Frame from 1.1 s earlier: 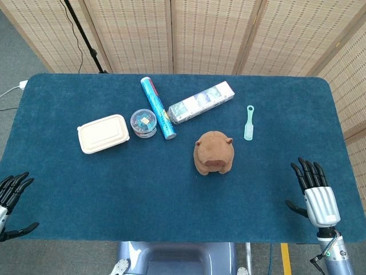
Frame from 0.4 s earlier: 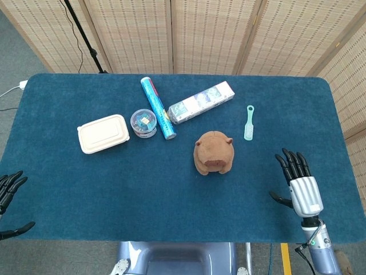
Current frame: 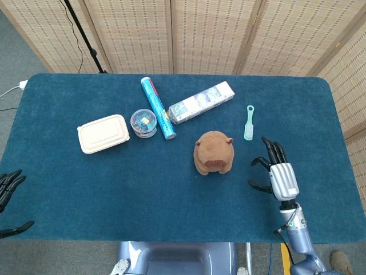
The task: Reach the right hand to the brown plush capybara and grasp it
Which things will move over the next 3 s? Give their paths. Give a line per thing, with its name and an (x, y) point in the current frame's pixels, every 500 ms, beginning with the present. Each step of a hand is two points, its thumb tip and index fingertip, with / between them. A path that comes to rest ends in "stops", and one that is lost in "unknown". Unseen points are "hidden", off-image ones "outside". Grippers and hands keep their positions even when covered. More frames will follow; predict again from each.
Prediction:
right robot hand: (248, 181)/(252, 164) (232, 181)/(236, 163) (224, 182)/(227, 165) (224, 177)/(227, 164) (223, 173)/(226, 164) (223, 170)/(225, 163) (225, 167)/(226, 162)

